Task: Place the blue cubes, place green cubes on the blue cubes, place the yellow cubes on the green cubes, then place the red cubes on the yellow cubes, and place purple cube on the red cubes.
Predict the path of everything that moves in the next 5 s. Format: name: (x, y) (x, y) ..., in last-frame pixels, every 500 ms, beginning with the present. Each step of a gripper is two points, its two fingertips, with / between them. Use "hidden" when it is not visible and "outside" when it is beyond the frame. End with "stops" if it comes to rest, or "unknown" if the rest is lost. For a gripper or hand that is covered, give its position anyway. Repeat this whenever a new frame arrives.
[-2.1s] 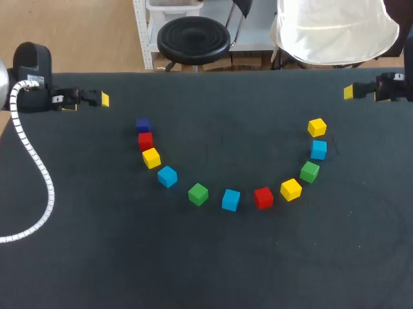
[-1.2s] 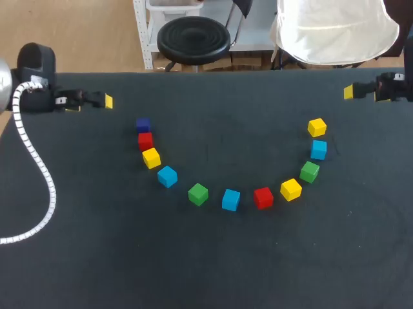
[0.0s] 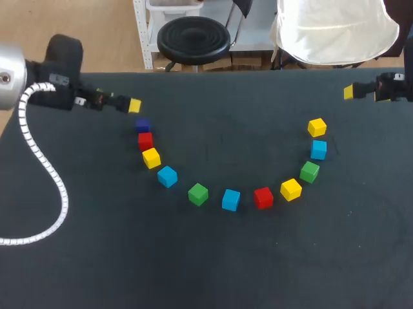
robot's left gripper: (111, 98)/(137, 106) (147, 108)/(161, 133) (147, 105)/(158, 131) (157, 94)/(169, 125) (167, 108)/(170, 138) (168, 105)/(169, 134) (155, 106)/(156, 132) (176, 112)/(170, 139) (179, 108)/(174, 134) stops
robot's right gripper: (348, 96)/(377, 98) (348, 96)/(377, 98) (348, 96)/(377, 98) (348, 96)/(377, 98) (348, 96)/(377, 98) (348, 96)/(377, 98) (348, 96)/(377, 98) (348, 96)/(377, 98) (348, 96)/(377, 98) (317, 96)/(345, 90) (275, 119)/(295, 99)

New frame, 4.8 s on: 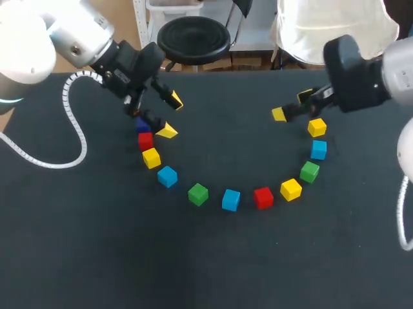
robot's right gripper: (278, 115)/(302, 100) (279, 118)/(293, 95) (275, 126)/(280, 103) (268, 170)/(273, 146) (268, 180)/(277, 153) (269, 183)/(277, 155) (249, 221)/(248, 187) (241, 211)/(242, 177) (239, 213)/(243, 181) (243, 218)/(248, 186) (256, 224)/(256, 190)

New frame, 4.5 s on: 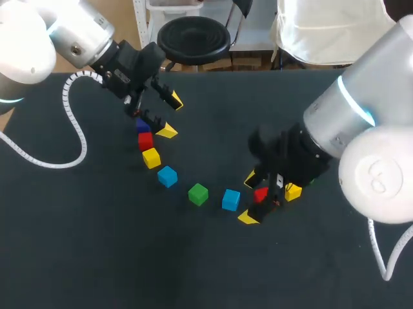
light blue cube: (231, 200) (231, 200) (231, 200) (231, 200) (231, 200) (231, 200) (231, 200) (231, 200) (231, 200) (230, 204) (240, 189)
robot's right gripper: (243, 218)/(248, 186) (256, 224)/(256, 190) (240, 214)/(243, 183) (238, 217)/(243, 182) (239, 217)/(244, 184) (235, 219)/(239, 187) (236, 219)/(239, 189) (234, 218)/(236, 188) (233, 217)/(235, 187) (234, 209)/(235, 199) (244, 195)/(244, 184)

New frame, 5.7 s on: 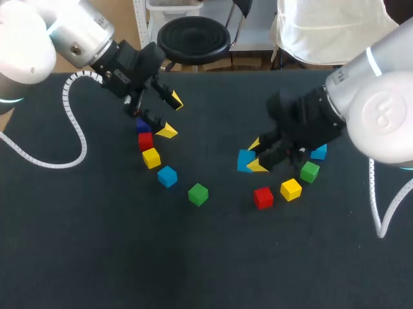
light blue cube: (247, 161) (246, 161) (239, 153) (234, 160) (231, 159) (235, 165) (237, 166) (236, 166) (235, 166) (235, 166) (233, 163)
robot's right gripper: (251, 166)/(251, 155) (250, 167)/(250, 155) (243, 159)/(243, 147) (238, 164)/(239, 154) (236, 163)/(236, 153) (239, 170)/(238, 160) (241, 171)/(240, 161) (241, 170)/(240, 161) (240, 171)/(239, 162) (239, 169)/(238, 160) (236, 165)/(235, 156)

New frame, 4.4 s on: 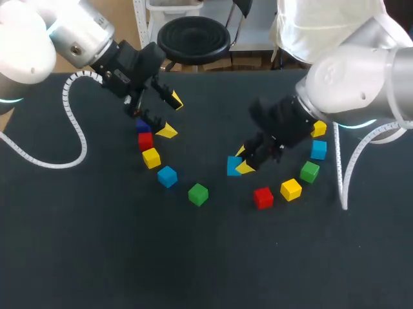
light blue cube: (235, 166) (234, 163) (232, 160) (231, 161) (231, 160) (230, 158) (229, 156) stops
robot's right gripper: (239, 170)/(238, 161) (237, 164)/(236, 155) (236, 164)/(235, 155) (235, 165)/(234, 156) (235, 162)/(234, 154) (234, 161)/(233, 153) (233, 159)/(233, 151) stops

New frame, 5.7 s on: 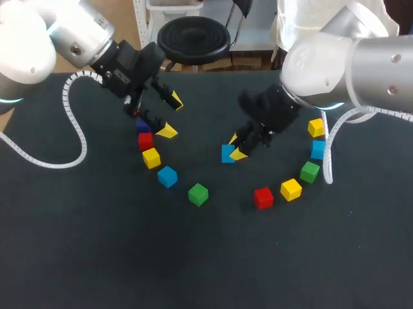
robot's right gripper: (233, 157)/(232, 149) (231, 158)/(230, 150) (231, 158)/(230, 150) (232, 160)/(230, 148) (237, 158)/(234, 136) (271, 148)/(268, 124) (300, 154)/(301, 130) (304, 156)/(307, 130) (323, 155)/(326, 129) (351, 156)/(347, 127) (342, 154)/(338, 127)

